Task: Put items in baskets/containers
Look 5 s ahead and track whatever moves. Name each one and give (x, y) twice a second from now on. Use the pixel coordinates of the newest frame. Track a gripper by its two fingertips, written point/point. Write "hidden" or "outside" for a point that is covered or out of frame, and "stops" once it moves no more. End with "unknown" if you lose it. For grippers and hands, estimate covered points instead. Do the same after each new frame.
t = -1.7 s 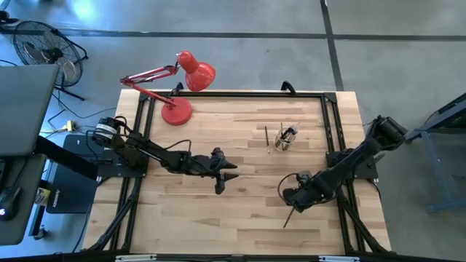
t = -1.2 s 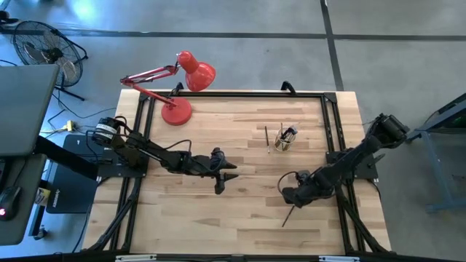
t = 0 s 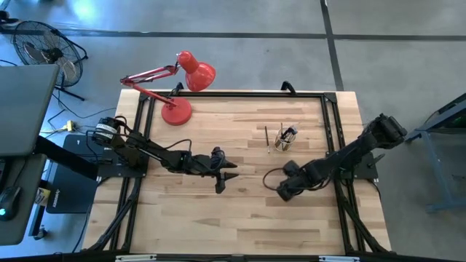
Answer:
thin dark paintbrush: hidden hidden (310, 167) (315, 163) (314, 164) (313, 164) (312, 164) hidden hidden hidden (277, 175)
robot's right gripper: (289, 186)/(292, 183) (298, 174)/(301, 171) (306, 167)/(309, 164) (307, 165)/(310, 163) (299, 162)/(302, 159) (312, 159)/(318, 154) (308, 163)/(311, 161) (299, 169)/(299, 169) (276, 179)/(276, 179) (271, 177)/(271, 177) (274, 174)/(274, 174)

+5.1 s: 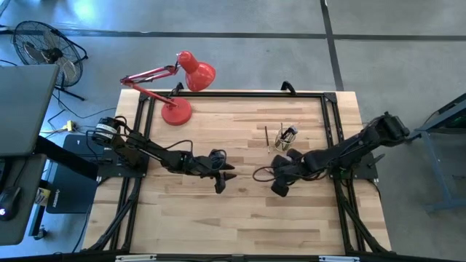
thin dark paintbrush: (277, 175) (277, 175) (277, 176) (277, 176) (277, 174) (276, 174) (274, 174) (273, 175) (270, 173) (268, 172) (266, 173)
robot's left gripper: (235, 169)/(237, 176) (235, 166)/(237, 173) (240, 153)/(242, 160) (253, 161)/(253, 169) (261, 168)/(260, 176) (261, 168)/(260, 176) (260, 173)/(260, 174) (259, 173)/(259, 173) (255, 171)/(255, 171) (258, 171)/(258, 171) (258, 175)/(258, 175)
robot's right gripper: (276, 174)/(276, 174) (283, 181)/(284, 179) (282, 180)/(284, 175) (282, 176)/(282, 174) (280, 175)/(280, 175) (278, 176)/(278, 176) (277, 177)/(277, 177) (273, 180)/(274, 178) (270, 177)/(271, 171) stops

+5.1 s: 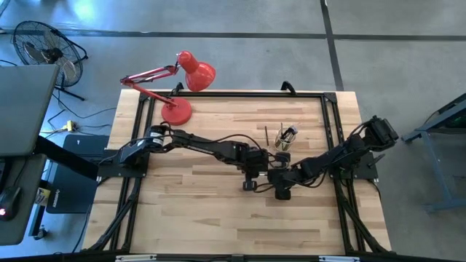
thin dark paintbrush: (266, 173) (267, 174) (282, 178) (288, 168) (291, 137) (287, 130) (283, 131) (281, 133) stops
robot's left gripper: (259, 175)/(259, 175) (261, 175)/(260, 180) (256, 174)/(255, 180) (250, 163)/(250, 169) (251, 157)/(252, 163) (252, 156)/(252, 162) (253, 155)/(254, 162) (253, 156)/(253, 162) (252, 156)/(253, 162) (249, 157)/(249, 163) (232, 151)/(233, 157)
robot's right gripper: (271, 175)/(271, 174) (272, 177)/(272, 177) (281, 179)/(282, 179) (284, 168)/(284, 167) (288, 136)/(288, 136) (281, 125)/(281, 125) (277, 129)/(277, 129) (276, 131)/(278, 129) (276, 130)/(277, 129) (264, 144)/(264, 143) (267, 166)/(267, 166)

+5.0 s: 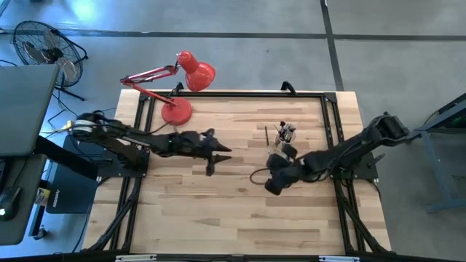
thin dark paintbrush: (267, 139) (267, 139) (267, 139) (267, 139) (268, 139) (269, 139) (269, 139) (269, 139) (265, 142) (257, 158) (251, 171)
robot's left gripper: (232, 151)/(233, 157) (228, 151)/(228, 158) (228, 154)/(228, 160) (228, 154)/(228, 160) (228, 154)/(228, 160) (228, 154)/(228, 160) (228, 154)/(228, 160) (228, 154)/(228, 160) (228, 154)/(228, 160) (228, 156)/(228, 162) (232, 166)/(232, 172)
robot's right gripper: (267, 166)/(267, 166) (269, 169)/(269, 169) (266, 163)/(270, 161) (262, 155)/(267, 153) (269, 157)/(272, 156) (270, 157)/(275, 155) (271, 151)/(278, 149) (272, 151)/(278, 149) (272, 153)/(272, 153) (266, 166)/(266, 166) (264, 178)/(264, 178)

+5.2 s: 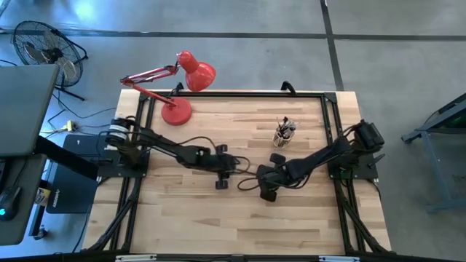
thin dark paintbrush: (249, 172) (246, 175) (244, 176) (244, 176) (243, 175) (243, 172) (247, 165) (254, 159) stops
robot's left gripper: (234, 166)/(234, 172) (236, 166)/(236, 172) (232, 171)/(231, 176) (230, 175)/(230, 176) (231, 174)/(231, 174) (229, 171)/(229, 171) (237, 168)/(237, 168) (249, 164)/(249, 164) stops
robot's right gripper: (263, 177)/(263, 177) (258, 179)/(258, 179) (256, 180)/(256, 180) (255, 179)/(255, 179) (252, 178)/(253, 178) (265, 175)/(267, 169) (270, 177)/(273, 173) (265, 164)/(267, 159) (262, 154)/(263, 149) (263, 151)/(264, 147) (265, 148)/(268, 143)

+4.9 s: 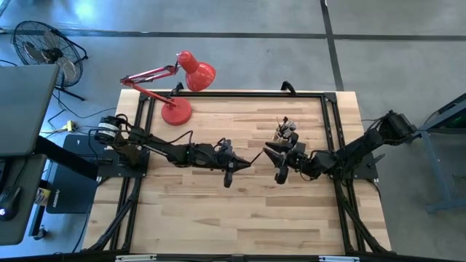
thin dark paintbrush: (256, 158) (256, 156) (256, 156) (255, 156) (255, 155) (255, 154) (256, 153) (256, 153) (256, 154) (260, 152) (269, 145)
robot's right gripper: (264, 150)/(266, 145) (268, 146)/(271, 140) (263, 149)/(265, 142) (263, 148)/(263, 147) (262, 145)/(262, 144) (262, 143)/(263, 139) (261, 144)/(261, 140) (261, 142)/(261, 141) (260, 143)/(260, 143) (263, 138)/(263, 138) (289, 118)/(290, 118)

